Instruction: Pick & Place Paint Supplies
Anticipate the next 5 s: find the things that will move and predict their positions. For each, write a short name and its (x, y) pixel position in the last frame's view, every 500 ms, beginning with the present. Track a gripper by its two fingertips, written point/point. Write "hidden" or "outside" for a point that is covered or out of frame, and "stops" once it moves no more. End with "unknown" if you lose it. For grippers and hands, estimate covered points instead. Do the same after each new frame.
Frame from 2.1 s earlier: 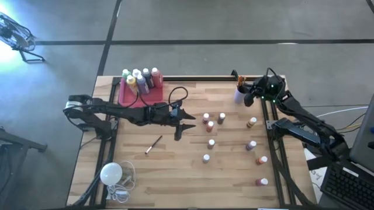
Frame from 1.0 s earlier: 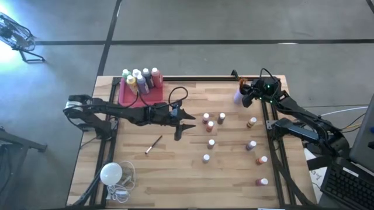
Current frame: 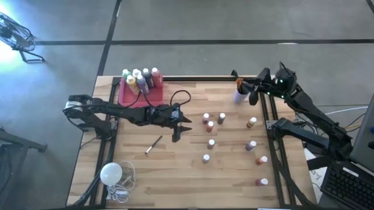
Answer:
thin dark paintbrush: (154, 145) (154, 145) (154, 145) (154, 145) (154, 145) (154, 145) (154, 145) (159, 145) (172, 145) (181, 139) (195, 127)
robot's left gripper: (191, 122)/(192, 129) (173, 134)/(175, 141) (155, 144)/(159, 149) (146, 148)/(149, 153) (143, 150)/(147, 155) (144, 151)/(148, 155) (146, 154)/(146, 154) (149, 153)/(149, 153) (161, 147)/(161, 147) (171, 130)/(171, 130) (186, 115)/(186, 115)
robot's right gripper: (241, 83)/(242, 81) (236, 95)/(236, 94) (220, 103)/(220, 102) (211, 107)/(211, 106) (211, 111)/(211, 110) (211, 111)/(211, 110) (211, 111)/(211, 110) (211, 111)/(211, 111) (211, 112)/(211, 112) (211, 113)/(211, 113) (212, 118)/(212, 116)

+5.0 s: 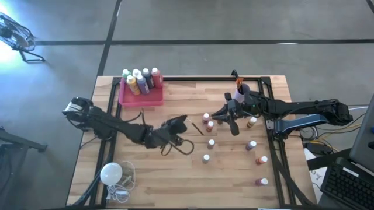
thin dark paintbrush: (195, 127) (205, 127) (212, 127) (216, 127) (216, 127) (215, 125) (216, 120) (218, 113) (224, 99) (231, 83) (237, 82)
robot's left gripper: (186, 115)/(186, 115) (198, 115)/(198, 115) (210, 117)/(210, 117) (212, 117)/(212, 117) (211, 117)/(211, 117) (211, 117)/(211, 117) (211, 117)/(211, 117) (199, 99)/(199, 103) (188, 94)/(191, 101) (188, 110)/(189, 118) (174, 109)/(175, 118)
robot's right gripper: (212, 118)/(212, 116) (215, 120)/(214, 115) (215, 123)/(214, 117) (214, 123)/(213, 117) (210, 123)/(209, 118) (210, 121)/(210, 120) (211, 121)/(211, 121) (213, 115)/(213, 115) (222, 88)/(222, 88) (230, 76)/(230, 76) (238, 73)/(238, 73)

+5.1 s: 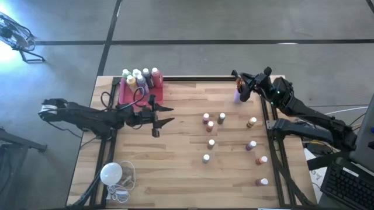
robot's left gripper: (174, 109)/(175, 117) (174, 109)/(175, 118) (174, 109)/(175, 118) (174, 109)/(175, 118) (174, 109)/(175, 118) (174, 109)/(175, 118) (174, 109)/(175, 118) (174, 110)/(175, 119) (177, 114)/(178, 122) (183, 114)/(184, 122) (193, 116)/(194, 124)
robot's right gripper: (240, 74)/(240, 74) (244, 80)/(244, 80) (242, 82)/(243, 82) (241, 84)/(241, 84) (242, 87)/(242, 87) (240, 88)/(243, 87) (242, 85)/(246, 82) (243, 84)/(245, 81) (231, 101)/(231, 101) (224, 105)/(224, 105) (225, 106)/(225, 106)

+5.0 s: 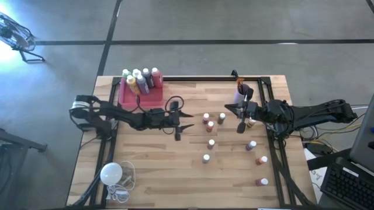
robot's left gripper: (193, 116)/(194, 124) (199, 114)/(201, 122) (199, 113)/(201, 120) (195, 108)/(198, 115) (185, 104)/(188, 111) (176, 99)/(180, 105) stops
robot's right gripper: (225, 106)/(225, 106) (224, 106)/(224, 106) (224, 106)/(224, 106) (224, 108)/(224, 108) (219, 114)/(220, 111) (210, 118)/(212, 112) (217, 110)/(220, 103) (230, 122)/(232, 117) (225, 124)/(227, 116) (221, 124)/(224, 115) (218, 123)/(221, 116)

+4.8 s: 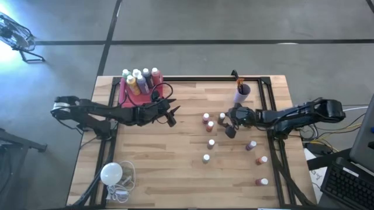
small black paint bottle with white cap: (221, 118) (221, 118) (221, 120) (221, 120) (224, 118) (220, 123) (216, 128) (212, 125) stops
robot's left gripper: (176, 99)/(180, 106) (176, 99)/(180, 106) (176, 100)/(180, 106) (176, 100)/(180, 106) (180, 102)/(183, 109) (186, 103)/(189, 110) (202, 112)/(202, 119) (205, 114)/(205, 122) (207, 116)/(208, 124) (212, 116)/(212, 124) (213, 117)/(213, 125)
robot's right gripper: (219, 124)/(222, 116) (217, 123)/(219, 116) (217, 121)/(219, 117) (217, 121)/(219, 117) (220, 120)/(221, 115) (221, 117)/(222, 112) (213, 131)/(213, 125) (207, 127)/(207, 121) stops

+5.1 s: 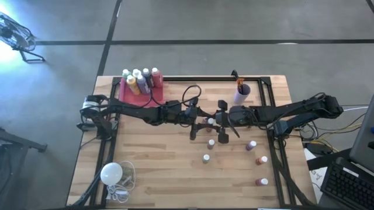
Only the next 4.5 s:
small black paint bottle with white cap: (210, 124) (210, 124) (210, 124) (210, 124) (210, 124) (209, 124) (201, 120) (187, 106) (173, 98) (162, 91)
robot's left gripper: (213, 117)/(213, 125) (212, 118)/(212, 126) (212, 118)/(212, 126) (211, 119)/(211, 125) (211, 120)/(211, 125) (211, 120)/(211, 125) (204, 115)/(204, 120) (188, 100)/(190, 105) (173, 93)/(176, 97) (162, 84)/(166, 87)
robot's right gripper: (205, 126)/(206, 120) (205, 126)/(205, 120) (205, 126)/(205, 120) (205, 126)/(205, 120) (205, 126)/(205, 120) (205, 127)/(206, 120) (206, 128)/(206, 117) (207, 123)/(209, 114) (206, 111)/(209, 101) (207, 93)/(212, 85)

